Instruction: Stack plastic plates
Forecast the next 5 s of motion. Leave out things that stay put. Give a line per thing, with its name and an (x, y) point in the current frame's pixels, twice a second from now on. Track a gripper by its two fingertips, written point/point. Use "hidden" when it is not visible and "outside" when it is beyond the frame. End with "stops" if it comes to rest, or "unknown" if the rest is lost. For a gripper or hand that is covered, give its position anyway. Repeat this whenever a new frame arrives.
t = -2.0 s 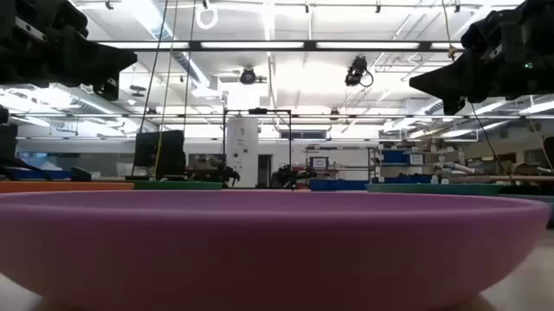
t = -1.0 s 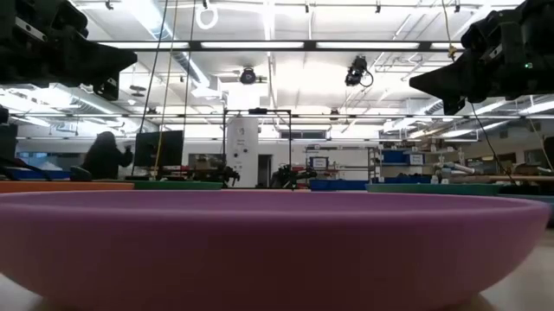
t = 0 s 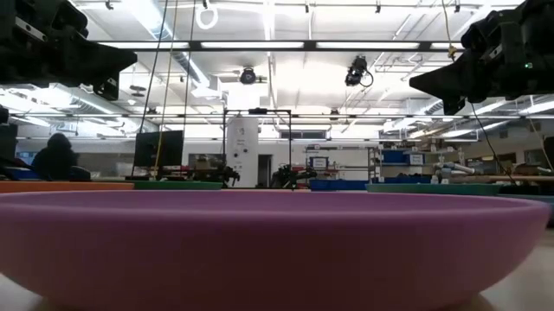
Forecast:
teal plate: (433, 192) (433, 192) (433, 192) (433, 192) (433, 192) (433, 192) (429, 182) (415, 190) (414, 192) (414, 192) (409, 177)
robot's right gripper: (408, 82)/(408, 83) (408, 82)/(408, 83) (408, 65)/(407, 66) (383, 71)/(383, 71) (342, 135)/(346, 134) (371, 164)/(380, 161) (380, 190)/(391, 187) (377, 176)/(386, 174) (360, 178)/(368, 176) (369, 191)/(376, 187) (379, 200)/(381, 198)

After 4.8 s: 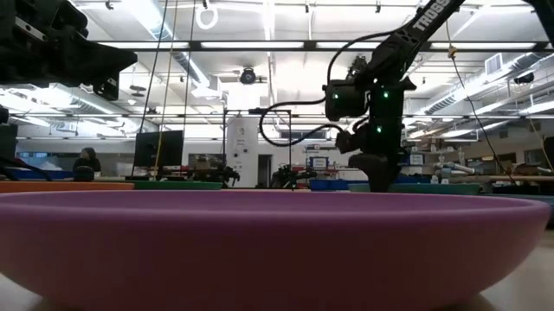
teal plate: (414, 192) (401, 154) (426, 106) (491, 90) (521, 124) (513, 176) (504, 190) stops
robot's left gripper: (133, 57)/(132, 57) (133, 57)/(132, 57) (133, 57)/(132, 57) (133, 57)/(132, 57) (133, 57)/(132, 57) (133, 57)/(132, 57) (133, 57)/(132, 57) (133, 57)/(132, 57) (133, 54)/(132, 53) (155, 57)/(155, 57) (185, 145)/(188, 143)
robot's right gripper: (377, 202)/(381, 199) (383, 170)/(383, 169) (422, 71)/(421, 71) outside outside outside outside/(552, 153) (457, 11)/(435, 22) outside outside (316, 38)/(319, 47)

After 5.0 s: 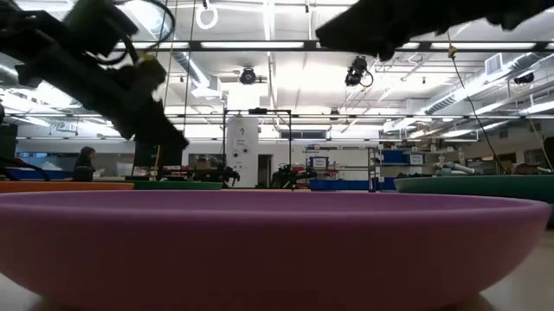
dark green plate: (163, 189) (163, 189) (163, 189) (184, 141) (176, 98) (179, 111) (208, 114) (235, 106) (253, 100) (330, 86) (447, 116)
robot's left gripper: (185, 145)/(188, 143) (183, 180)/(190, 185) (178, 196)/(180, 198) (205, 130)/(205, 131) (154, 73)/(153, 73) (143, 85)/(141, 85) (170, 96)/(168, 97) (202, 85)/(200, 85) (218, 78)/(213, 79) (176, 40)/(162, 29) (162, 48)/(149, 37)
robot's right gripper: (316, 38)/(319, 47) (292, 62)/(296, 68) (290, 46)/(294, 52) (288, 50)/(293, 53) (293, 1)/(290, 3) (277, 3)/(266, 2) (305, 26)/(281, 27) (291, 82)/(274, 79) (283, 88)/(282, 88) (354, 52)/(354, 52) (492, 90)/(492, 90)

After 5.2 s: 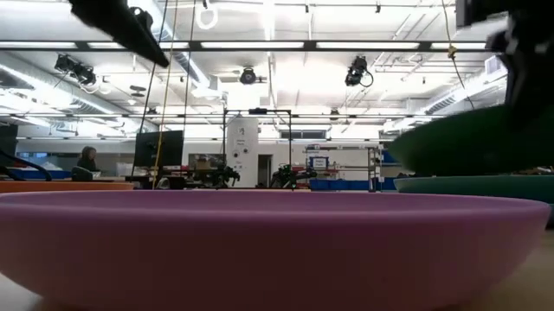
dark green plate: (493, 142) (495, 156) (496, 171) (497, 180) stops
opaque orange plate: (54, 193) (54, 193) (54, 193) (54, 193) (54, 193) (59, 191) (193, 119) (276, 74) (304, 63) (381, 90) (466, 133)
robot's left gripper: (166, 65)/(155, 56) (165, 85)/(154, 79) (174, 82)/(164, 74) (99, 148)/(98, 142) (80, 177)/(90, 186) (77, 202)/(82, 207) (151, 108)/(149, 109) (242, 52)/(240, 52) (258, 42)/(256, 42) (228, 24)/(209, 18) (161, 23)/(151, 21)
robot's right gripper: (510, 132)/(509, 132) (518, 161)/(509, 156) (483, 149)/(473, 140) (462, 96)/(453, 92) (457, 97)/(448, 93) (465, 100)/(450, 95) (412, 34)/(385, 32) outside/(352, 2) (350, 36)/(335, 37) (373, 61)/(371, 62) (485, 122)/(483, 122)

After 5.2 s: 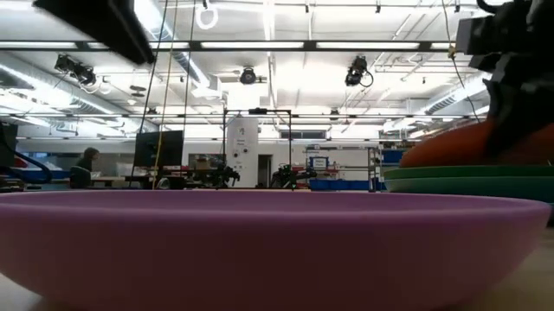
beige plate: hidden hidden hidden hidden hidden hidden hidden hidden (492, 84) (490, 152) hidden
robot's left gripper: (151, 63)/(141, 65) (169, 138)/(162, 140) (165, 113)/(159, 111) (172, 107)/(166, 103) (151, 121)/(142, 112) (98, 121)/(69, 107) (60, 100)/(16, 82) (70, 103)/(30, 89) (138, 38)/(106, 4) (178, 68)/(160, 44) (193, 59)/(175, 34)
robot's right gripper: (486, 153)/(485, 152) (486, 177)/(483, 174) (511, 150)/(495, 141) outside outside outside outside outside (506, 82)/(506, 82) (507, 166)/(506, 166) (503, 111)/(487, 114)

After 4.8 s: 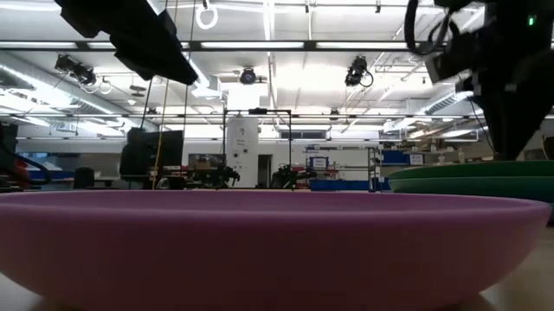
pink plate: (258, 250) (258, 250) (258, 250) (273, 217) (413, 143) (482, 142) (495, 155) stops
translucent neon orange plate: hidden hidden hidden hidden (288, 206) (288, 206) (288, 206) (288, 206) (281, 206) (276, 194) (273, 180)
robot's left gripper: (190, 77)/(174, 54) (189, 24)/outside (182, 29)/(168, 5) (162, 31)/(144, 11) (150, 13)/outside (119, 8)/outside (149, 32)/(132, 15) (141, 89)/(128, 77) (137, 103)/(124, 93) (127, 79)/(112, 66) (127, 79)/(112, 67)
robot's right gripper: (514, 157)/(504, 155) (488, 14)/(446, 32) outside/(460, 164) (492, 236)/(482, 233) (466, 79)/(465, 79) (508, 150)/(504, 149) (382, 90)/(372, 93) (343, 205)/(329, 194) (328, 214)/(320, 205) (278, 160)/(278, 159) (278, 163)/(278, 163)

